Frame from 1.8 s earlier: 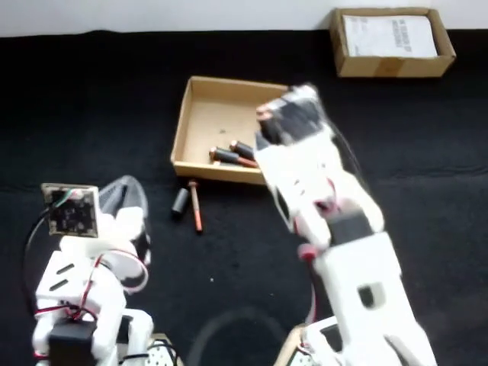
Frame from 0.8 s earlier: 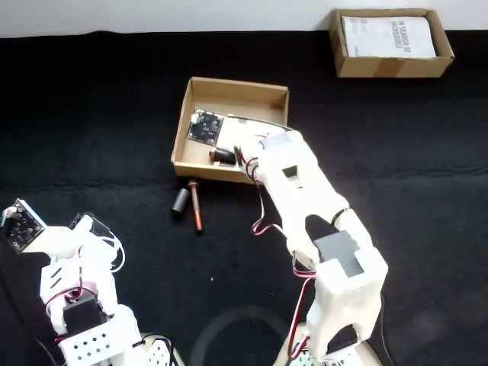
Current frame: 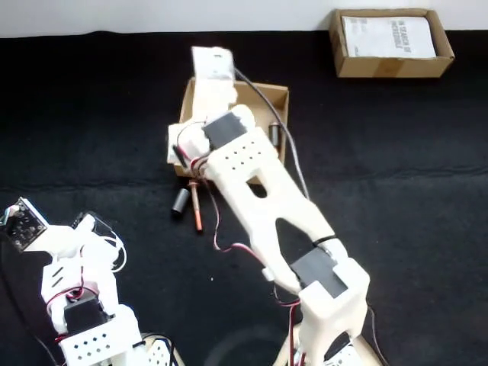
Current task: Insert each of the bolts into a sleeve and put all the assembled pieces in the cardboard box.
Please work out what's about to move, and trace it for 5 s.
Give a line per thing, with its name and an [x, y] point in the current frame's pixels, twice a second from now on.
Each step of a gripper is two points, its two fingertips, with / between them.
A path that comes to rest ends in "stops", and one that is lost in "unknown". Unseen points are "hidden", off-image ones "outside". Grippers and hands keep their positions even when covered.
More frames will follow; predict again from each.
black sleeve: [180, 202] [180, 202] hidden hidden hidden hidden hidden [352, 202] [354, 209] [355, 219] [354, 217]
copper bolt: [196, 206] [196, 206] hidden hidden hidden [196, 206] [196, 206] [196, 206] [205, 205] [216, 204] [215, 204]
left gripper: [82, 217]/[88, 214] [82, 217]/[88, 214] [82, 217]/[88, 214] [82, 217]/[88, 214] [87, 218]/[92, 215] [108, 220]/[115, 218] [130, 213]/[143, 213] [152, 206]/[170, 207] [171, 200]/[193, 202] [186, 195]/[209, 196] [198, 193]/[220, 194]
right gripper: [208, 155]/[227, 153] [178, 193]/[197, 194] [170, 198]/[189, 203] [173, 196]/[186, 201] [177, 177]/[191, 179] [222, 135]/[241, 133] [271, 160]/[292, 160] [320, 185]/[343, 187] [341, 202]/[364, 205] [343, 212]/[365, 215] [342, 210]/[364, 213]

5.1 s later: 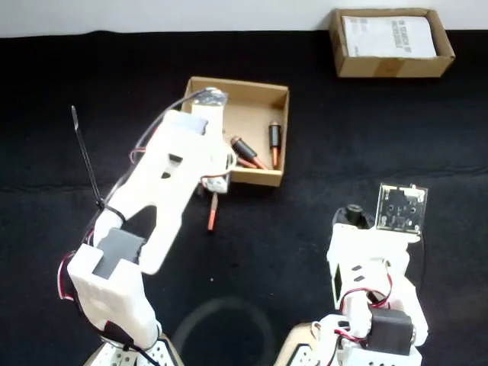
black sleeve: [354, 217] [354, 217] [350, 203] [330, 200] [300, 202] [294, 198] [275, 201] [277, 200] [277, 200] [278, 199] [281, 198]
copper bolt: [214, 204] [214, 204] [221, 176] [222, 181] [219, 206] [241, 183] [271, 140] [284, 157] [284, 158] [284, 161] [282, 169]
left gripper: [201, 192]/[222, 194] [211, 193]/[220, 194] [219, 165]/[229, 167] [219, 168]/[230, 171] [214, 193]/[227, 197] [234, 167]/[249, 172] [265, 119]/[281, 125] [279, 137]/[295, 144] [279, 137]/[295, 144] [278, 141]/[294, 147] [275, 150]/[291, 155]
right gripper: [342, 210]/[364, 213] [342, 210]/[364, 213] [338, 197]/[360, 199] [319, 193]/[341, 194] [288, 196]/[310, 194] [283, 193]/[304, 190] [264, 196]/[284, 190] [265, 195]/[287, 189] [265, 195]/[287, 189] [267, 195]/[288, 189] [271, 193]/[291, 188]

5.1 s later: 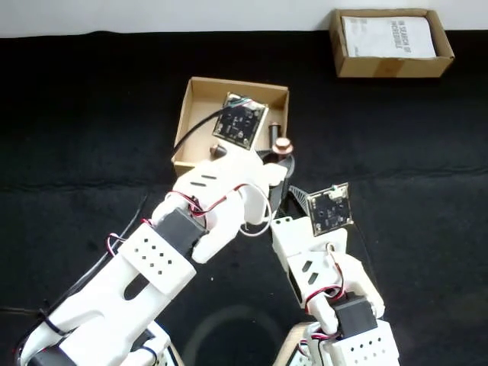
black sleeve: [282, 198] [285, 198] [282, 170] [278, 142] hidden hidden [259, 137] stops
copper bolt: [281, 170] [284, 198] [282, 172] [280, 145] hidden hidden [261, 143] stops
left gripper: [274, 152]/[291, 157] [261, 186]/[279, 199] [196, 193]/[209, 199] [131, 200]/[140, 200] [122, 208]/[130, 208] [114, 217]/[120, 217] [114, 217]/[120, 217] [115, 220]/[121, 220] [118, 244]/[124, 244] [119, 257]/[126, 257] [121, 265]/[128, 265]
right gripper: [271, 193]/[292, 188] [274, 193]/[294, 187] [270, 165]/[291, 159] [266, 137]/[287, 132] [259, 139]/[277, 133] [252, 141]/[268, 135] [271, 119]/[299, 112] [295, 151]/[333, 143] [306, 206]/[342, 202] [318, 236]/[345, 236] [331, 260]/[348, 262]

